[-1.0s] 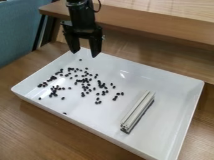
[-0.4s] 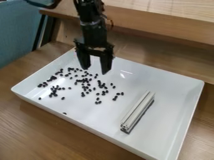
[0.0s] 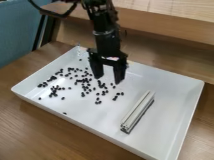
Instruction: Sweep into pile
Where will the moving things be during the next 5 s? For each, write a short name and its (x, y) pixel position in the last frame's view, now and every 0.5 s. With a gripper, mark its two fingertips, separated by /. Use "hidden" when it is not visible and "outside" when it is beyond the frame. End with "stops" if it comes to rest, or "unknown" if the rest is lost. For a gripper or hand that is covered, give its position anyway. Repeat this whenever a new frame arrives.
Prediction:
silver aluminum bar: (138, 111) (138, 111) (138, 111) (138, 111) (137, 111) (133, 109) (117, 100) (101, 92) (91, 87) (82, 82) (72, 79)
small black beans: (79, 85) (79, 85) (79, 85) (79, 85) (79, 85) (79, 84) (77, 84) (75, 83) (70, 81) (65, 79) (61, 79)
black robot gripper: (98, 79)/(117, 84) (110, 89)/(129, 96) (121, 100)/(142, 108) (129, 104)/(144, 112) (133, 107)/(143, 113) (130, 105)/(139, 111) (113, 96)/(122, 102) (98, 88)/(106, 93) (88, 83)/(96, 87) (79, 77)/(86, 82) (70, 74)/(77, 79)

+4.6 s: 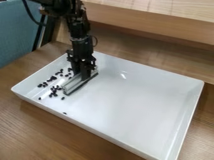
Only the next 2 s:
silver aluminum bar: (80, 80) (71, 79) (65, 77) stops
small black beans: (64, 79) (60, 79) (57, 79) stops
black robot gripper: (77, 76)/(85, 80) (68, 74)/(75, 78) (60, 73)/(70, 77) (56, 73)/(70, 77) (60, 63)/(76, 67)

